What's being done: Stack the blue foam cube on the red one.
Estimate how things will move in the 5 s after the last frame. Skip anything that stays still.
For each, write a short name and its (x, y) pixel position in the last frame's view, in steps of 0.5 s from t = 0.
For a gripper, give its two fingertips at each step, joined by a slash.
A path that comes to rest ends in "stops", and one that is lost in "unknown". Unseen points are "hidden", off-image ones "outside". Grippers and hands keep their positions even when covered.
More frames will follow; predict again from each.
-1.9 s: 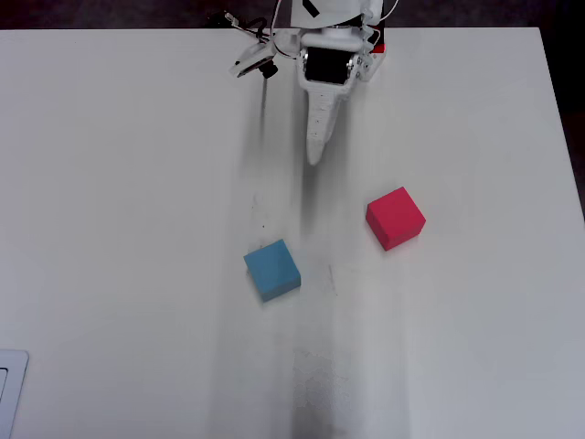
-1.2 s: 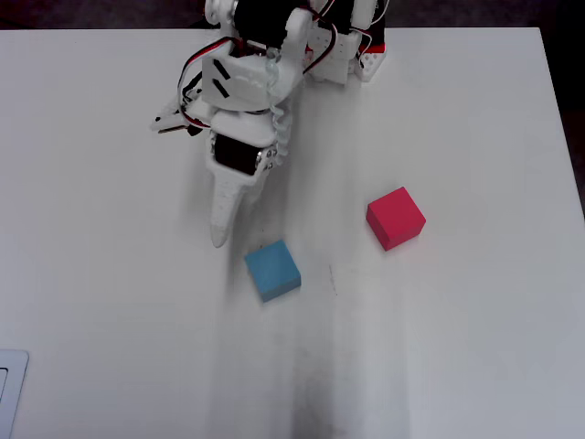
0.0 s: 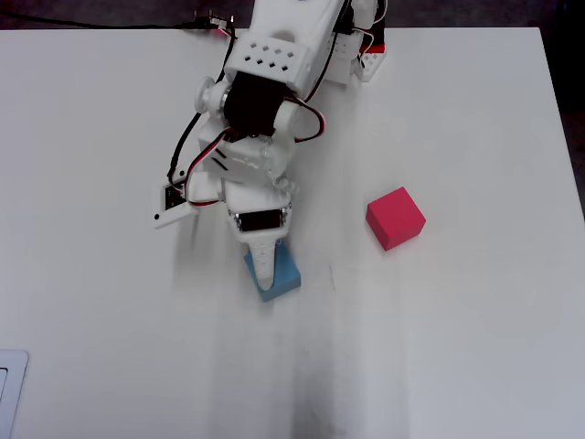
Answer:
blue foam cube: (272, 271) (272, 271) (271, 279) (267, 274) (299, 245) (357, 207) (392, 187) (393, 194) (394, 200) stops
gripper: (263, 241)/(262, 272) (268, 251)/(268, 281) (274, 262)/(275, 282) (271, 266)/(271, 280) (292, 238)/(292, 252) (355, 191)/(356, 203) (398, 167)/(402, 180) (391, 182)/(394, 195) (391, 190)/(394, 202) (389, 185)/(396, 219) (389, 162)/(394, 188)

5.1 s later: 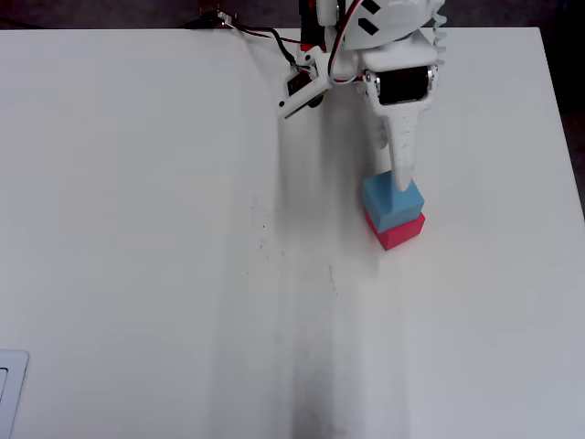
gripper: (384, 152)/(387, 174) (341, 140)/(339, 144) (342, 143)/(342, 145) (342, 147)/(342, 147) (342, 147)/(341, 148) stops

